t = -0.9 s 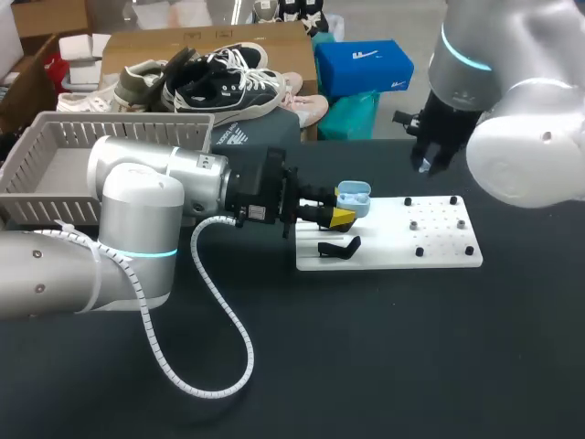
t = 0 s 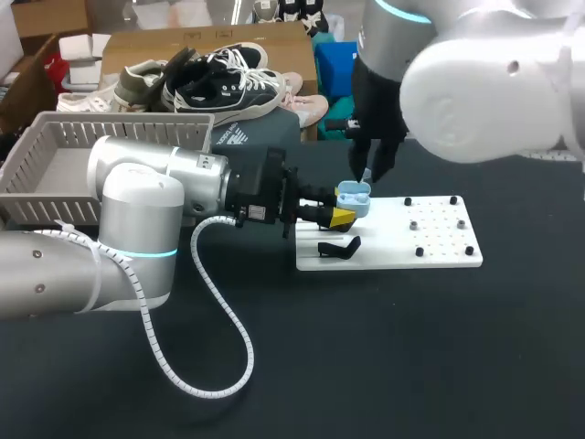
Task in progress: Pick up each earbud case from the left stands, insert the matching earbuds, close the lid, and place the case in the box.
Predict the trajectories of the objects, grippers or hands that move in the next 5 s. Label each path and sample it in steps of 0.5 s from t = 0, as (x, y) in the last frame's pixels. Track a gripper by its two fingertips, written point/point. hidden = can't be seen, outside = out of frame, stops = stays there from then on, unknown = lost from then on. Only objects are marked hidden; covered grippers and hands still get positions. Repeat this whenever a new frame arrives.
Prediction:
light blue earbud: (366, 176) (360, 178) (355, 183) (350, 188) (349, 189) (348, 190) (348, 191) (347, 194) (347, 198) stops
robot's right gripper: (363, 178)/(373, 177) (355, 180)/(364, 180) (350, 181)/(360, 181) (346, 189)/(355, 188) (345, 189)/(355, 189) (343, 191)/(352, 190) (344, 191)/(353, 190) (345, 194)/(354, 193) (337, 195)/(362, 192) (343, 167)/(400, 169) (362, 169)/(418, 175)

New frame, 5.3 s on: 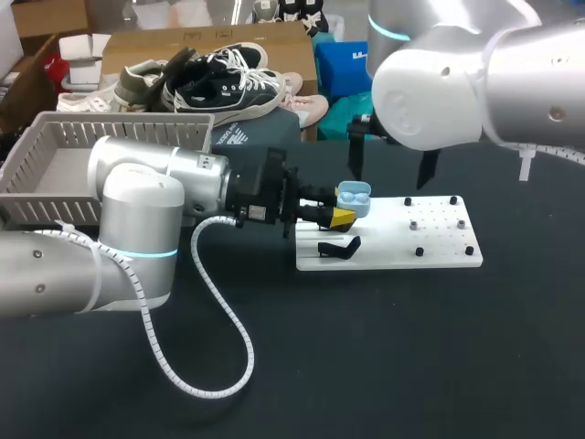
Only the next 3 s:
light blue earbud case: (354, 200) (354, 200) (354, 203) (329, 186) (264, 163) (189, 154) (146, 155)
robot's left gripper: (353, 203)/(353, 215) (353, 204)/(353, 215) (353, 203)/(353, 215) (329, 186)/(330, 197) (262, 163)/(264, 173) (179, 158)/(186, 167) (138, 158)/(149, 164)
robot's right gripper: (363, 179)/(418, 185) (361, 185)/(417, 189) (359, 182)/(416, 187) (379, 170)/(436, 182) (394, 186)/(450, 203) stops

